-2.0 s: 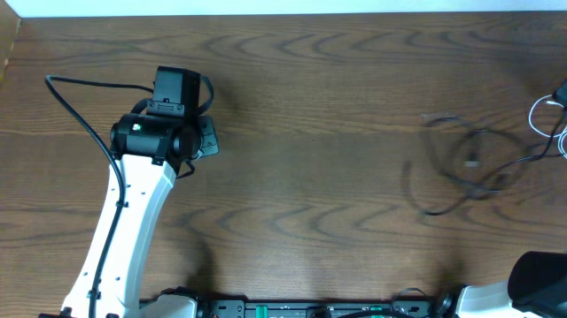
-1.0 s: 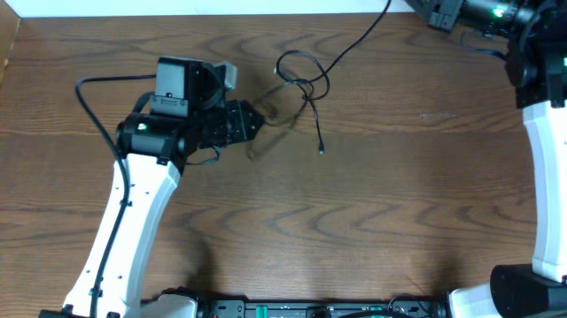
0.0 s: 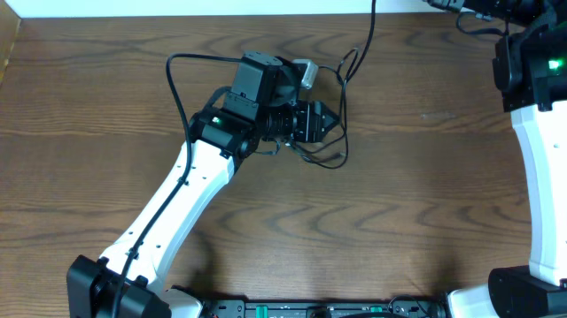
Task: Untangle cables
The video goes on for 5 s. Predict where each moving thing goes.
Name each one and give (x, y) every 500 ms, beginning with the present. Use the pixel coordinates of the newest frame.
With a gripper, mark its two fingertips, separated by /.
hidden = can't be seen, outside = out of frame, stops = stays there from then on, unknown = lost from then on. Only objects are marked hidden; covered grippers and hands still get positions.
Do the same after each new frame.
thin black cable: (330, 119) (359, 133) (341, 128) (333, 124) (349, 148) (330, 151) (341, 136) (327, 143) (316, 132) (307, 124) (297, 119)
long black USB cable: (344, 99) (374, 124) (353, 119) (344, 110) (358, 134) (343, 138) (351, 122) (340, 130) (334, 122) (372, 126) (421, 134)
robot's left gripper: (317, 117)/(337, 120) (343, 110)/(360, 117) (325, 97)/(346, 99) (330, 74)/(347, 60) (339, 71)/(353, 51) (349, 84)/(359, 64) (330, 89)/(342, 67) (345, 86)/(355, 65) (336, 77)/(337, 75) (274, 100)/(275, 99) (226, 98)/(227, 98)
robot's right gripper: outside outside outside outside outside outside outside outside outside (434, 27)/(434, 27) outside

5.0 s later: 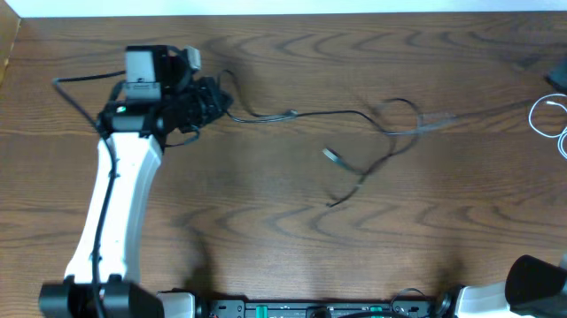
thin black cable: (297, 119) (278, 126) (258, 133) (239, 140) (249, 163) (256, 179) (252, 173) (252, 173) (253, 173) (262, 172) (275, 170)
long black USB cable: (421, 134) (439, 150) (456, 165) (474, 181) (469, 179) (464, 177) (463, 176) (464, 165) (485, 138) (516, 154) (540, 168)
robot's left gripper: (226, 98)/(227, 98) (153, 90)/(155, 89) (105, 110)/(106, 108) (131, 102)/(132, 100) (212, 106)/(213, 105) (206, 120)/(208, 120) (206, 122)/(207, 121) (206, 122)/(207, 122) (206, 123)/(207, 122) (206, 123)/(207, 122) (262, 108)/(264, 108)
robot's right gripper: outside outside outside outside (529, 113)/(550, 127) (480, 138)/(508, 151) (437, 169)/(461, 173) (447, 172)/(447, 172) (540, 84)/(540, 84) outside outside

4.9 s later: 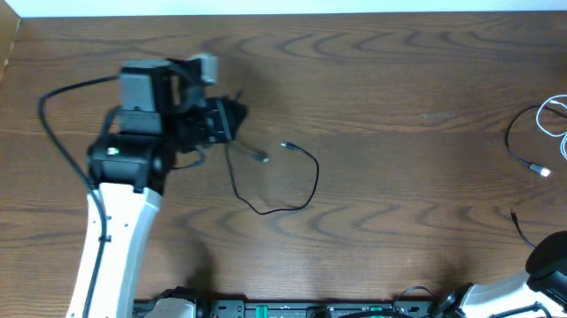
thin black cable: (269, 171) (295, 166) (321, 160) (347, 155) (347, 155) (347, 155) hidden hidden hidden hidden (533, 127)
robot's left gripper: (238, 111)/(240, 111) (317, 122)/(344, 133) (230, 139)/(261, 137) (209, 143)/(240, 138) (209, 144)/(240, 140) (209, 144)/(240, 140) (208, 145)/(240, 141) (208, 145)/(240, 141) (208, 145)/(240, 141) (208, 145)/(240, 141) (202, 137)/(240, 131)
robot's right gripper: outside (494, 92)/(526, 107) (404, 125)/(435, 128) (358, 135)/(384, 127) (360, 137)/(384, 128) (368, 87)/(399, 74) (371, 120)/(384, 115) (461, 53)/(461, 53) outside outside (548, 68)/outside

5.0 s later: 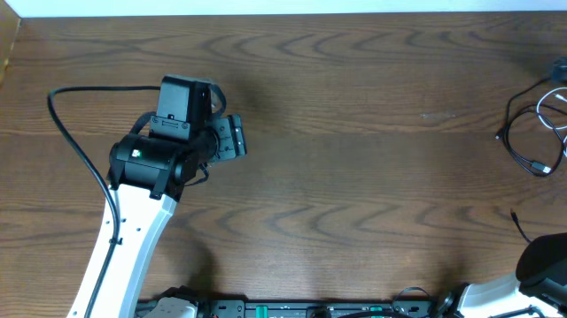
robot's left gripper: (202, 137)/(240, 131) (159, 171)/(197, 160) (144, 199)/(183, 185) (129, 235)/(178, 218) (132, 248)/(181, 230) stops
robot's right gripper: (548, 68)/outside (435, 111)/(481, 114) (424, 151)/(470, 152) (441, 172)/(496, 170) (439, 185)/(493, 184) (445, 156)/(504, 149) (438, 169)/(500, 161) (428, 169)/(483, 165) (417, 180)/(468, 175) stops

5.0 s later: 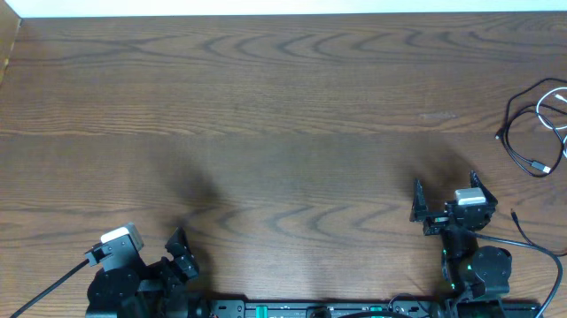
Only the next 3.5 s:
robot's left gripper: (133, 250)/(181, 232) (139, 230)/(184, 213) (144, 191)/(188, 179) (154, 176)/(202, 173) (164, 179)/(211, 181) stops

